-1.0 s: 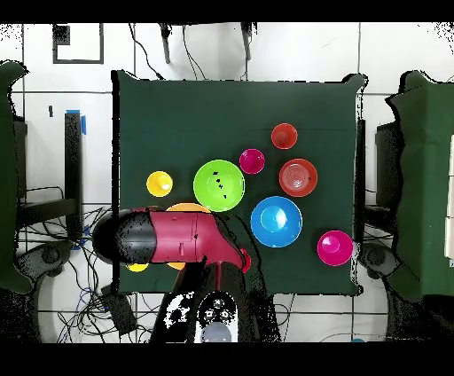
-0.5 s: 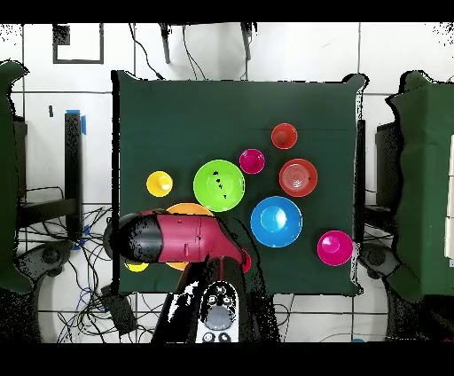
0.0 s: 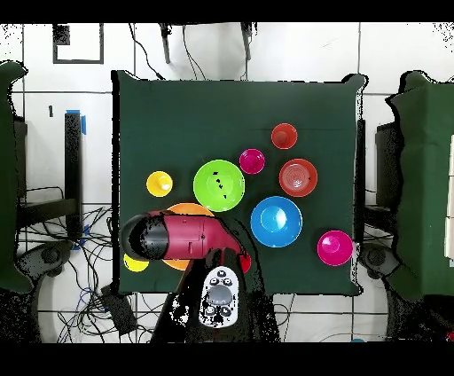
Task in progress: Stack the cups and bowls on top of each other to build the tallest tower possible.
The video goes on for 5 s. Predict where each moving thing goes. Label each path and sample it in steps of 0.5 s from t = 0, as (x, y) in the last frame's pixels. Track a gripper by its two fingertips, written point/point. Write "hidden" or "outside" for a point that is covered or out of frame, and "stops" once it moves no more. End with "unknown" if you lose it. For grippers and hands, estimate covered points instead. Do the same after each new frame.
gripper: (171, 219)/(185, 221) (177, 222)/(191, 223) (183, 229)/(196, 231) stops

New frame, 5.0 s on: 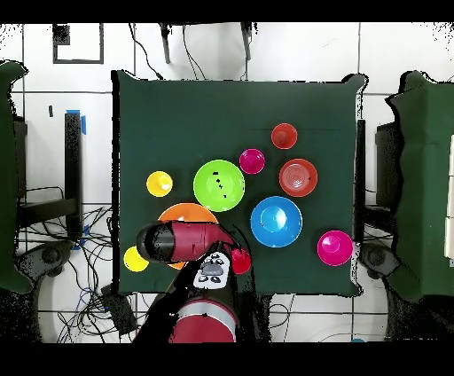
gripper: (182, 231)/(195, 232) (183, 231)/(196, 232) (183, 231)/(196, 232) (185, 230)/(198, 231) (185, 229)/(198, 230) (185, 229)/(198, 230) (185, 229)/(198, 230) (185, 229)/(198, 230) (185, 229)/(198, 230) (188, 223)/(201, 225) (188, 221)/(201, 223)

